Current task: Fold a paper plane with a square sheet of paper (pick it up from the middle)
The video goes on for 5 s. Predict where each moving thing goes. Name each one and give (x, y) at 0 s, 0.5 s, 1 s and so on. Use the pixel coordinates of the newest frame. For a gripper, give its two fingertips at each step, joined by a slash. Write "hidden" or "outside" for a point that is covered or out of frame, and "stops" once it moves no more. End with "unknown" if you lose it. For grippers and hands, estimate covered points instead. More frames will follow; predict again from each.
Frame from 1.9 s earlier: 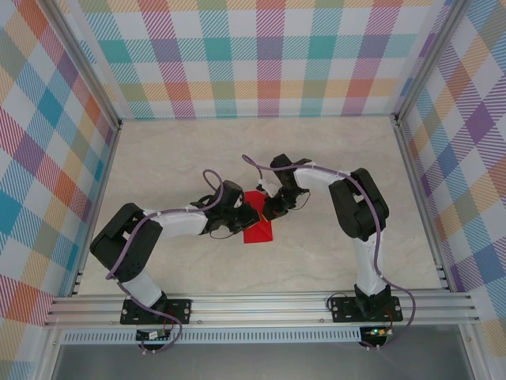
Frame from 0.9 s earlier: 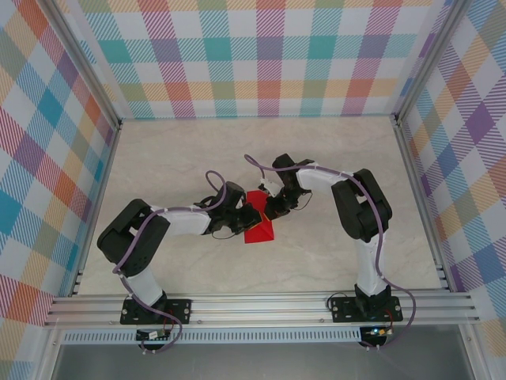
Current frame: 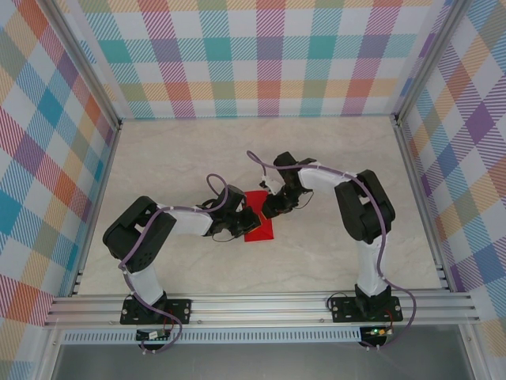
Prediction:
robot's right gripper: (266, 217)/(271, 216) (269, 218)/(270, 219) (261, 233)/(263, 234) (262, 234)/(264, 235) (264, 236)/(266, 236) (265, 237)/(267, 237) (269, 237)/(271, 238) (271, 239)/(273, 239) (267, 232)/(269, 233) (270, 240)/(272, 241) (266, 234)/(268, 234)

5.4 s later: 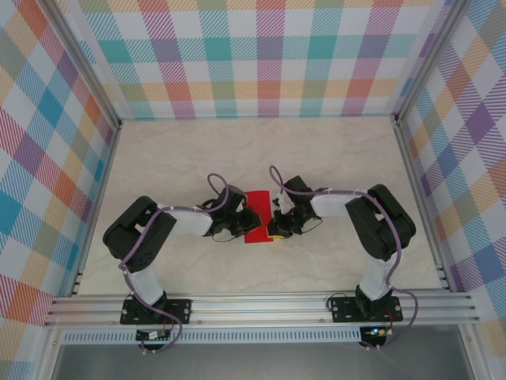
robot's left gripper: (259, 226)/(261, 225) (261, 219)/(264, 217) (263, 221)/(263, 221) (260, 216)/(261, 216) (257, 220)/(257, 220) (255, 219)/(257, 218) (253, 217)/(254, 216) (248, 213)/(249, 213) (246, 212)/(248, 212) (239, 207)/(241, 206) (256, 213)/(258, 213)

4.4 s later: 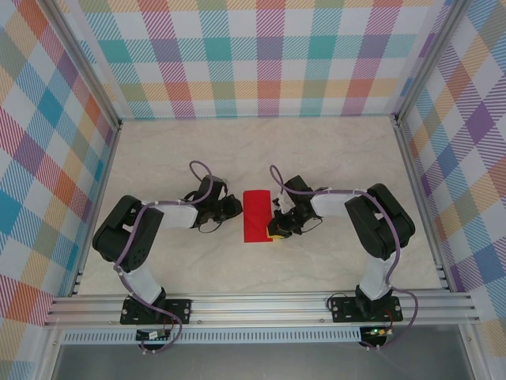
robot's left gripper: (239, 209)/(241, 208) (253, 208)/(255, 207) (256, 217)/(257, 217) stops
robot's right gripper: (268, 237)/(269, 237) (268, 237)/(269, 237) (267, 236)/(268, 236) (258, 232)/(260, 232) (262, 236)/(264, 237) (268, 241)/(271, 242) (272, 227)/(279, 229) (268, 223)/(275, 226) (266, 224)/(272, 226) (266, 224)/(272, 226) (265, 220)/(271, 223)

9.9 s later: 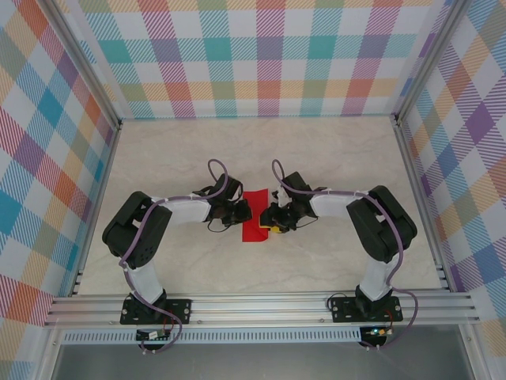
red folded paper: (255, 215) (255, 215) (255, 215) (254, 214) (280, 204) (293, 204) (262, 223) stops
robot's left gripper: (249, 218)/(250, 217) (246, 214)/(250, 213) (234, 210)/(241, 208) (227, 213)/(235, 210) (222, 211)/(230, 208) (200, 212)/(209, 208) (188, 224)/(199, 219) (196, 237)/(207, 232) (214, 230)/(223, 225) (238, 214)/(244, 211) (251, 212)/(256, 210)
robot's right gripper: (260, 226)/(267, 228) (260, 221)/(265, 223) (260, 220)/(263, 222) (259, 220)/(261, 221) (269, 210)/(269, 210) (300, 212)/(301, 211) (240, 233)/(254, 228) (249, 225)/(251, 225) (248, 230)/(252, 230) (279, 218)/(287, 221) (278, 225)/(287, 229)

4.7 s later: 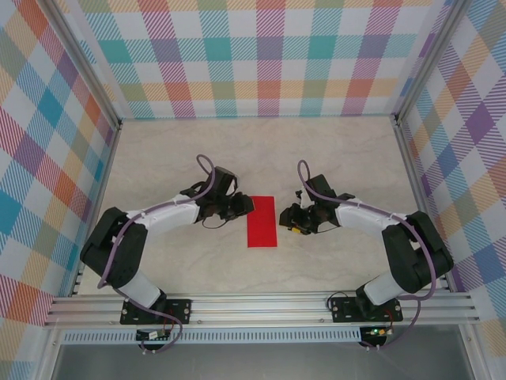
robot's right gripper: (280, 224)/(288, 228) (277, 226)/(286, 230) (275, 227)/(284, 231) (274, 229)/(283, 234) (272, 230)/(282, 234) (270, 229)/(279, 234) (268, 229)/(276, 234) (269, 229)/(278, 233) (268, 231)/(277, 234) (266, 228)/(274, 232) (265, 224)/(273, 229)

